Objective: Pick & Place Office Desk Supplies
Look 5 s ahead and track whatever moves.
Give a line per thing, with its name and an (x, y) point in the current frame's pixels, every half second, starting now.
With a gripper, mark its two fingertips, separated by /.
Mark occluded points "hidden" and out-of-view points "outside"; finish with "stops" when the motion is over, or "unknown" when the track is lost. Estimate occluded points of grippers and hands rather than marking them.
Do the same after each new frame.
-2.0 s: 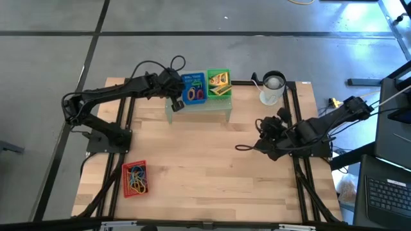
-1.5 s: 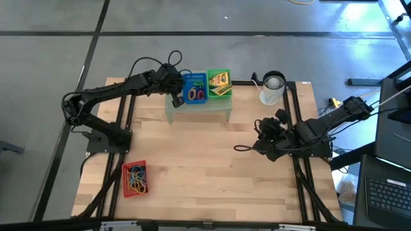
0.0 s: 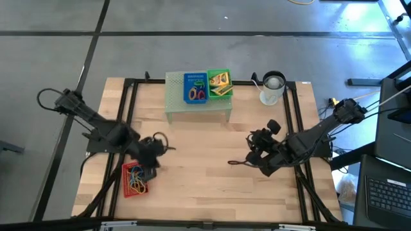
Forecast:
red basket with rubber bands: (135, 178) (135, 178) (135, 177) (138, 176) (150, 173) (162, 169) (173, 160) (179, 128) (179, 105) (170, 90) (166, 90)
robot's left gripper: (161, 166)/(161, 166) (143, 185)/(143, 192) (138, 189)/(137, 197) (138, 191)/(137, 193) (140, 187)/(139, 187) (153, 184)/(153, 185) (167, 180)/(167, 181) (174, 146)/(174, 147) (176, 122)/(176, 123) (169, 105)/(169, 105) (164, 106)/(164, 107)

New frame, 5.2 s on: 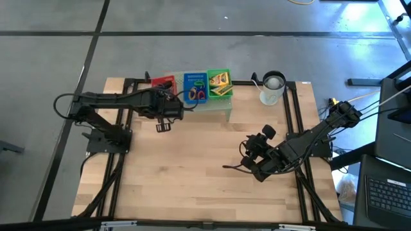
robot's left gripper: (165, 108)/(165, 109) (168, 105)/(168, 106) (171, 104)/(171, 105) (171, 104)/(171, 105) (173, 103)/(173, 105) (173, 102)/(173, 108) (168, 102)/(169, 107) (164, 117)/(166, 121) (159, 116)/(161, 122) (164, 131)/(162, 137) (164, 128)/(163, 133)
robot's right gripper: (243, 142)/(247, 136) (243, 142)/(247, 137) (243, 142)/(247, 136) (243, 142)/(247, 136) (243, 142)/(247, 136) (243, 143)/(247, 137) (243, 144)/(247, 138) (245, 154)/(248, 148) (239, 159)/(242, 153) (236, 159)/(236, 152) (240, 149)/(240, 142)

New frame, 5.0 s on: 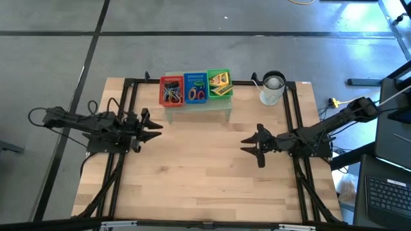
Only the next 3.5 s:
robot's right gripper: (240, 149)/(240, 142) (241, 139)/(241, 133) (246, 134)/(247, 128) (249, 134)/(250, 128) (253, 119)/(256, 115) (251, 124)/(253, 119) stops

